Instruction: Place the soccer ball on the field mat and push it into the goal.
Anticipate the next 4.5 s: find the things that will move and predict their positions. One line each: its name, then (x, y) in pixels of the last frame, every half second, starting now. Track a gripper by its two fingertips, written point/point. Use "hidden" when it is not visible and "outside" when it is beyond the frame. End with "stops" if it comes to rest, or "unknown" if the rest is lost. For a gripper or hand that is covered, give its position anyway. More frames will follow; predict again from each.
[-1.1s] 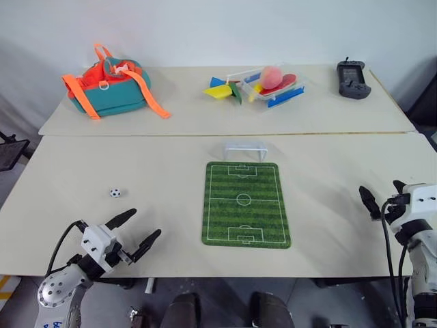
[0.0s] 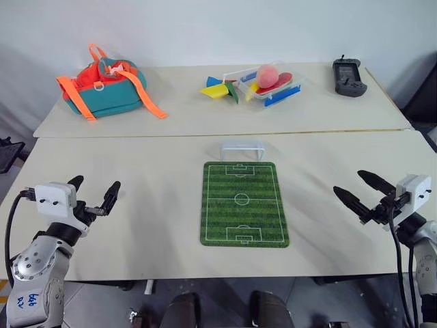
small black and white soccer ball: hidden hidden (115, 193) (178, 200) (241, 222) (246, 233) (248, 233) stops
left gripper: (82, 176)/(119, 182) (100, 181)/(125, 185) (117, 186)/(128, 187) (182, 194)/(190, 200) (249, 216)/(254, 229) (255, 228)/(258, 241) (257, 226)/(261, 245) (258, 229)/(261, 248) (257, 237)/(259, 250) (256, 246)/(257, 253)
right gripper: (334, 187)/(358, 172) (332, 191)/(354, 173) (332, 195)/(352, 176) (336, 219)/(350, 192) (346, 269)/(353, 232) (353, 282)/(363, 244) (353, 276)/(366, 241) (352, 272)/(367, 237) (353, 267)/(368, 233) (353, 263)/(369, 230)

